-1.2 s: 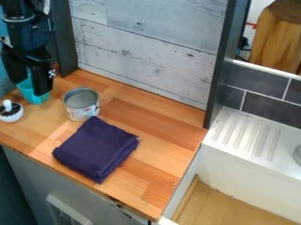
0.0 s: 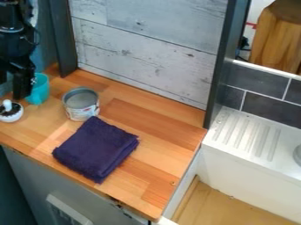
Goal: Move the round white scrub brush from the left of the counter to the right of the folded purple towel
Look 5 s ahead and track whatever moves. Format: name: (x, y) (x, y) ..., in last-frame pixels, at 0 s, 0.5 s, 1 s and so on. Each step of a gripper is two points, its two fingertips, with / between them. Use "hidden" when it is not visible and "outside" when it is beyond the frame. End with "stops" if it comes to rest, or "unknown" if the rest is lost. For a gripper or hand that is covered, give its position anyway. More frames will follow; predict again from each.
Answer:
round white scrub brush: (10, 112) (10, 112) (10, 112) (10, 112) (10, 113) (18, 88) (67, 92) (119, 132) (121, 159) (127, 172) (131, 180)
black robot gripper: (0, 84)/(22, 97) (0, 94)/(21, 106) (0, 103)/(19, 114) (2, 108)/(15, 117) (5, 110)/(10, 115) (13, 85)/(18, 90) (62, 88)/(67, 93) (114, 129)/(119, 134) (117, 157)/(122, 163) (122, 170)/(127, 176) (124, 173)/(132, 184)

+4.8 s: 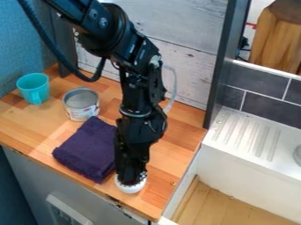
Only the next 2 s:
black robot gripper: (126, 178)/(131, 184) (122, 167)/(133, 184) (121, 132)/(141, 149) (91, 91)/(113, 109) (57, 67)/(80, 84)

